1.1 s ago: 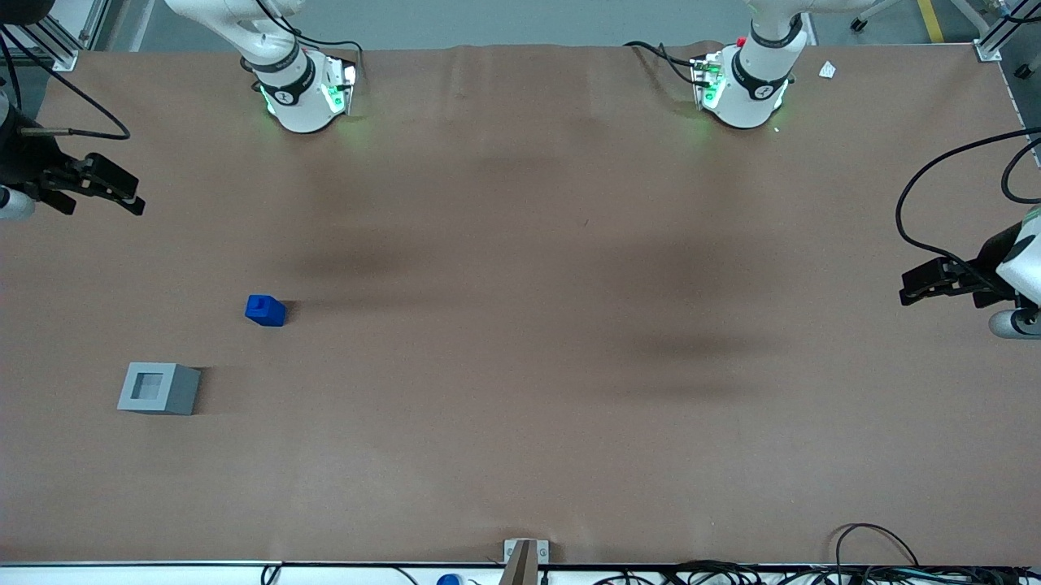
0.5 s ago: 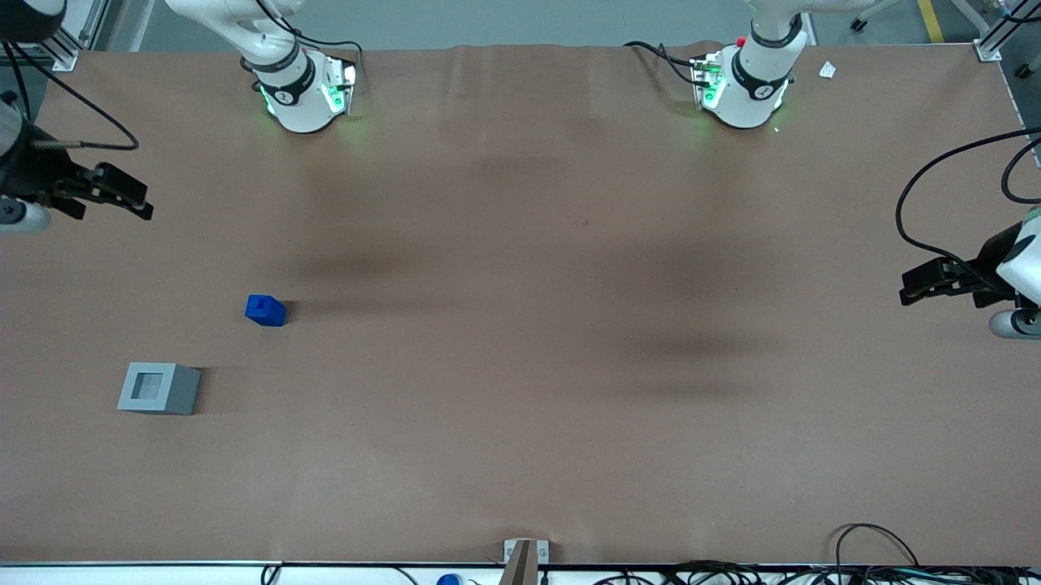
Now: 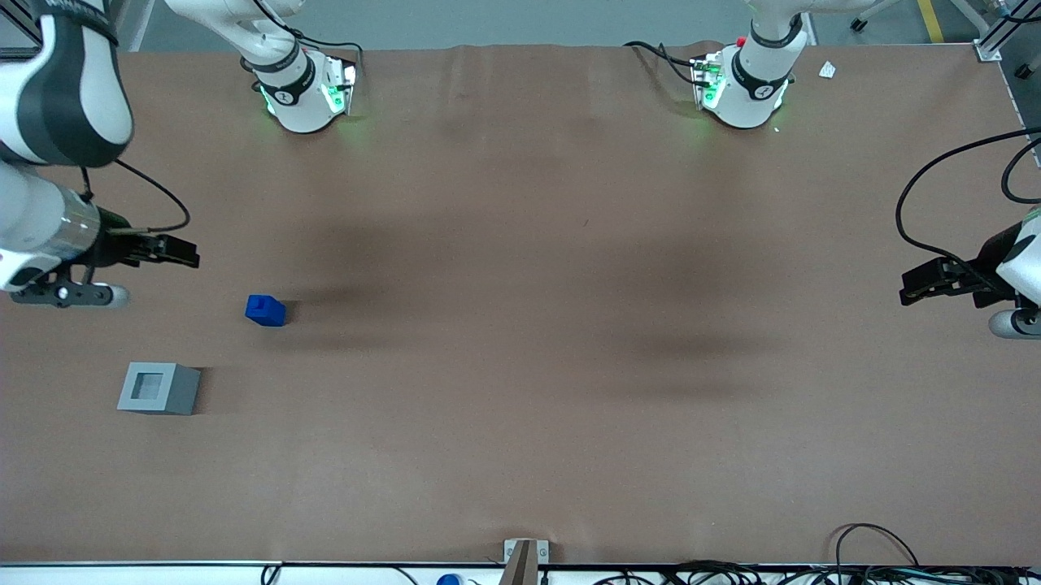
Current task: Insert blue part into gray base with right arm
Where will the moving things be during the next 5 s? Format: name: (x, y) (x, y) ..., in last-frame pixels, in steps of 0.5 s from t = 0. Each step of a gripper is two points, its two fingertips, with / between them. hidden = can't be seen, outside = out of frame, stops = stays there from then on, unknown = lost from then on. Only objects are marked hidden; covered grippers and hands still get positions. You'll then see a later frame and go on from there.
blue block part: (265, 310) (265, 310) (265, 310) (265, 310) (262, 311) (239, 317) (168, 339) (137, 363) (133, 374) (137, 379) (139, 381)
gripper: (142, 261)/(196, 261) (193, 286)/(239, 287) (224, 302)/(265, 303) (238, 305)/(272, 306) (247, 306)/(269, 307) (223, 310)/(246, 311) (144, 333)/(169, 335) (114, 362)/(139, 364) (107, 369)/(133, 370) (117, 375)/(142, 377) (116, 376)/(141, 378)

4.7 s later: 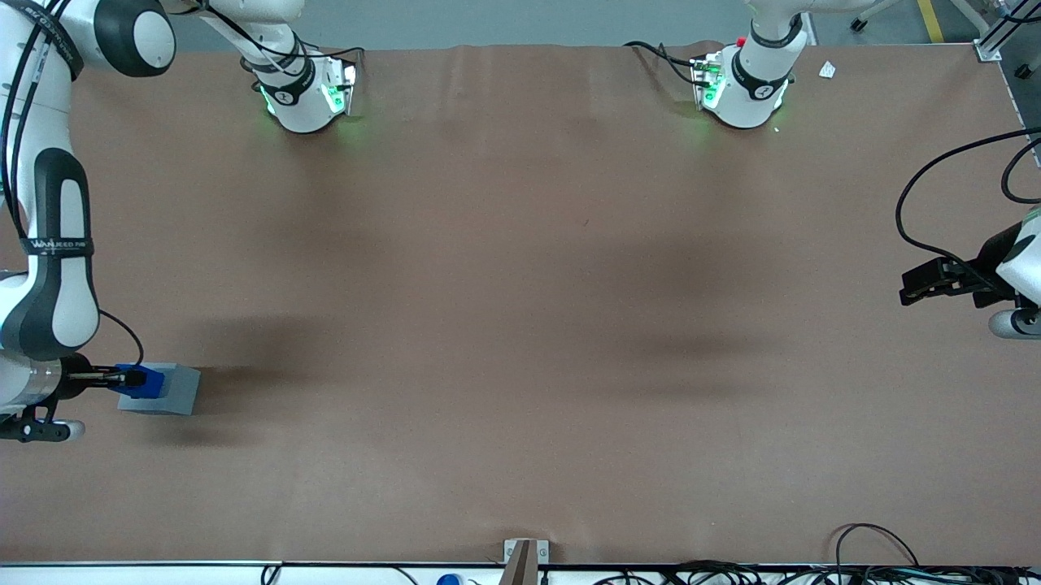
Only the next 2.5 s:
gripper: (118, 377)/(143, 378) (116, 375)/(141, 376) (117, 374)/(146, 376) (108, 372)/(156, 373) (53, 318)/(117, 313) (56, 241)/(124, 232)

